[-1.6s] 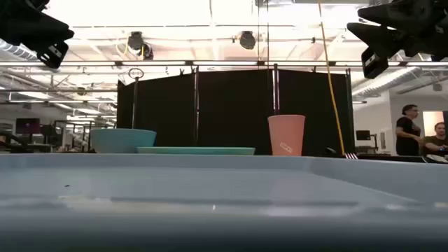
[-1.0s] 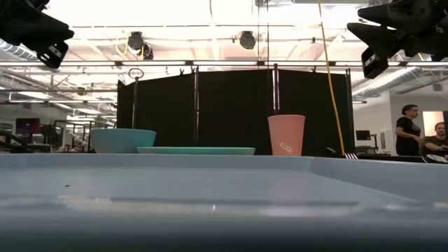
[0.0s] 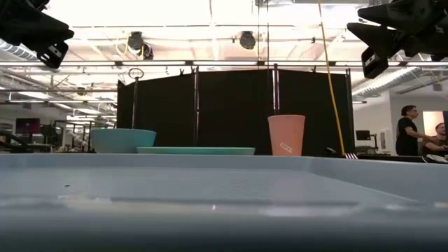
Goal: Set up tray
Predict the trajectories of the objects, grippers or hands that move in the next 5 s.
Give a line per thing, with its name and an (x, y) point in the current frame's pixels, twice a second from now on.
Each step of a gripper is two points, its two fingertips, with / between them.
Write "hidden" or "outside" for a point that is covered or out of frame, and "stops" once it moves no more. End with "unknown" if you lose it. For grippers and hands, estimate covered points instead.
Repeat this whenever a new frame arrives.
left gripper: (74, 33)/(69, 27) (74, 33)/(69, 27) (74, 33)/(69, 27) (74, 33)/(69, 27) (74, 33)/(68, 27) (74, 32)/(68, 27) (75, 13)/(70, 11) (78, 0)/(74, 0) (83, 0)/(79, 0) (87, 1)/(83, 0) (90, 5)/(86, 1)
right gripper: (347, 26)/(358, 12) (347, 20)/(356, 6) (346, 15)/(355, 1) (342, 26)/(350, 12) (333, 34)/(340, 19) (303, 24)/(308, 12) (269, 31)/(270, 21) (238, 50)/(238, 40) (209, 80)/(208, 73) (186, 107)/(185, 102) (192, 123)/(191, 117)

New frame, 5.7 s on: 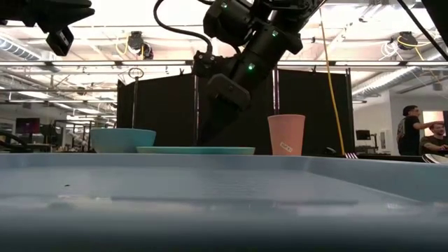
teal plate: (196, 153) (196, 153) (196, 153) (199, 152) (205, 149) (210, 146) (206, 124) (182, 73) (163, 75) (149, 89) (131, 91)
pink cup: (286, 138) (286, 138) (286, 138) (310, 139) (350, 142) (390, 144) (409, 145) stops
right gripper: (200, 146)/(199, 139) (205, 153)/(203, 145) (205, 154)/(203, 148) (204, 151)/(203, 146) (202, 147)/(201, 141) (201, 142)/(199, 137) (197, 111)/(196, 106) (184, 40)/(186, 36) (176, 32)/(181, 27) (171, 41)/(180, 38) (163, 36)/(176, 36)

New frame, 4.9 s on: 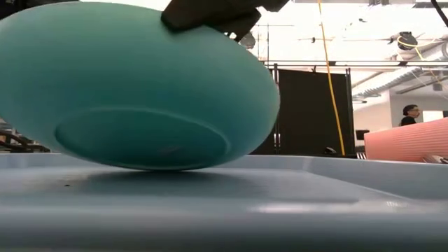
teal plate: (134, 86) (115, 109) (109, 97) (109, 116) (112, 124) (112, 127) (112, 141) (112, 155) stops
right gripper: (167, 28)/(178, 28) (150, 66)/(167, 66) (155, 52)/(175, 56) (162, 81)/(180, 82) (170, 96)/(186, 96) (163, 92)/(178, 90) (129, 82)/(135, 70) (96, 72)/(93, 49) (103, 76)/(99, 58) (120, 84)/(116, 74) (132, 87)/(129, 83)

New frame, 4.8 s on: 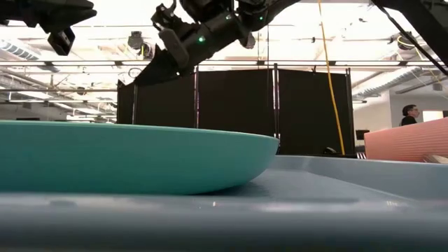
left gripper: (97, 13)/(93, 4) (97, 11)/(94, 3) (99, 14)/(96, 6) (104, 31)/(102, 24) (112, 58)/(113, 51) (120, 84)/(123, 77) (124, 103)/(130, 97) (127, 124)/(134, 119) (128, 136)/(135, 130) (125, 144)/(129, 138) (128, 136)/(129, 131)
right gripper: (130, 88)/(127, 84) (138, 88)/(135, 84) (149, 93)/(147, 88) (153, 85)/(150, 80) outside outside outside outside outside outside outside

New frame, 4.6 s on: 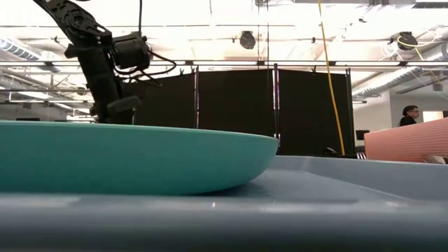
blue bowl: hidden hidden (124, 125) (124, 96) (115, 81) (107, 82) (107, 84) (113, 87) (116, 84) (118, 90) (118, 98)
left gripper: (125, 146)/(127, 140) (129, 134)/(129, 129) (133, 122)/(130, 118) (123, 82)/(121, 75) (103, 57)/(105, 47) (74, 61)/(88, 51) (44, 74)/(68, 63) (38, 85)/(62, 73) (39, 82)/(63, 69) (38, 91)/(62, 78) (28, 86)/(67, 74)

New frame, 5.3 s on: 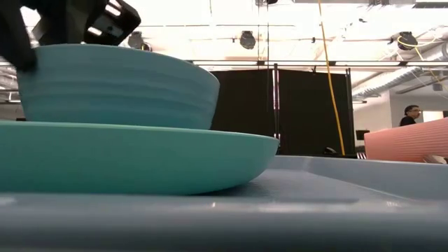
pink cup: (411, 145) (411, 145) (411, 145) (411, 145) (411, 145) (411, 145) (410, 145) (408, 145) (405, 145) (402, 144) (397, 141)
right gripper: outside outside outside (309, 36)/(301, 28) (334, 52)/(324, 45) (376, 79)/(364, 73) (410, 103)/(397, 98) (419, 115)/(405, 110) (427, 126)/(414, 122) (432, 136)/(420, 131) (419, 135)/(411, 131)

